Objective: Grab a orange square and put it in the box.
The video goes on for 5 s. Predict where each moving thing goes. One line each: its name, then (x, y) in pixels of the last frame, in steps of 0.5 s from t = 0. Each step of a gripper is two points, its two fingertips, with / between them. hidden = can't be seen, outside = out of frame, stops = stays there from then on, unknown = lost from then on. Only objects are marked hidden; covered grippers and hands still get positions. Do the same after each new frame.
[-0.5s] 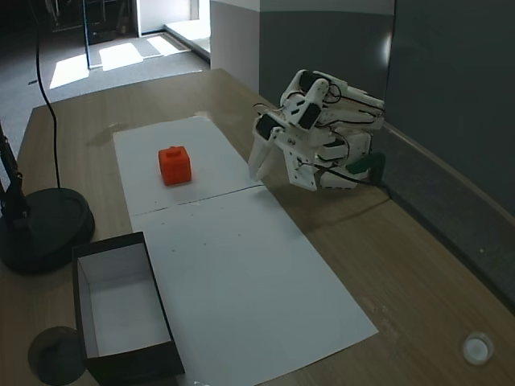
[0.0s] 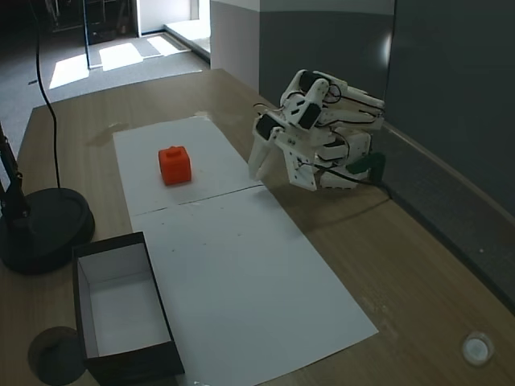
white robot gripper: (251, 177)/(257, 180) (251, 177)/(257, 180) (251, 177)/(257, 180) (251, 177)/(257, 180) (251, 177)/(257, 180) (251, 177)/(257, 180) (251, 177)/(257, 180) (251, 177)/(257, 180) (256, 184)/(261, 187) (204, 109)/(220, 138) (174, 104)/(209, 131)

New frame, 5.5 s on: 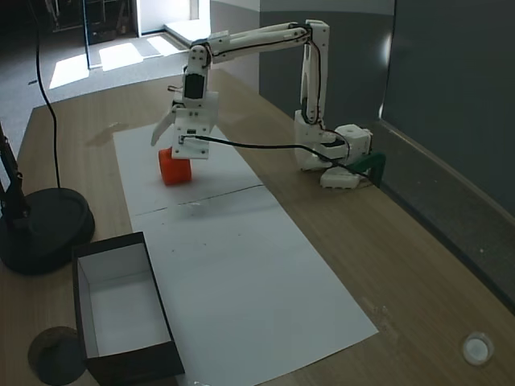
orange block: (175, 166) (179, 166) (143, 142) (131, 177) (118, 214) (122, 270) (133, 339) stops
white robot gripper: (152, 146)/(184, 154) (165, 158)/(184, 158) (132, 129)/(163, 134) (121, 164)/(154, 165) (106, 201)/(141, 202) (91, 221)/(140, 230) (109, 168)/(140, 174) (147, 4)/(149, 10) outside (296, 3)/(294, 9) (258, 55)/(257, 61)

